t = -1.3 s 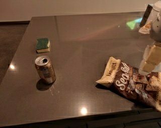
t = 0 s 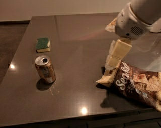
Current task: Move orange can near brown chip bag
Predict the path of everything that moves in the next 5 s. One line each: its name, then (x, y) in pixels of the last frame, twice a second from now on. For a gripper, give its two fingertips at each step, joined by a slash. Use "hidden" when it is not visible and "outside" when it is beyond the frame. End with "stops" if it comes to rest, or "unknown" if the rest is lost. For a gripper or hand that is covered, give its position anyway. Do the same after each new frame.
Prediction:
orange can: (46, 70) (46, 70) (46, 70) (46, 70) (46, 70) (46, 70) (46, 70) (45, 70) (48, 69) (55, 65) (69, 61)
robot gripper: (108, 68)/(106, 29) (86, 71)/(85, 32) (69, 72)/(70, 34) (63, 73)/(64, 36) (57, 75)/(58, 39) (51, 79)/(52, 42) (45, 84)/(46, 46) (42, 78)/(44, 54) (44, 74)/(46, 55) (51, 68)/(53, 51) (65, 64)/(68, 48)

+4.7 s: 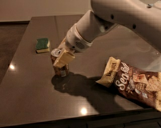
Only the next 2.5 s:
orange can: (60, 63) (74, 61) (85, 60) (94, 59) (98, 59) (98, 59)
robot gripper: (56, 66)/(58, 49) (70, 63)/(73, 48) (82, 61)/(85, 47) (91, 60)/(94, 46) (95, 61)/(99, 47) (96, 67)/(103, 42)

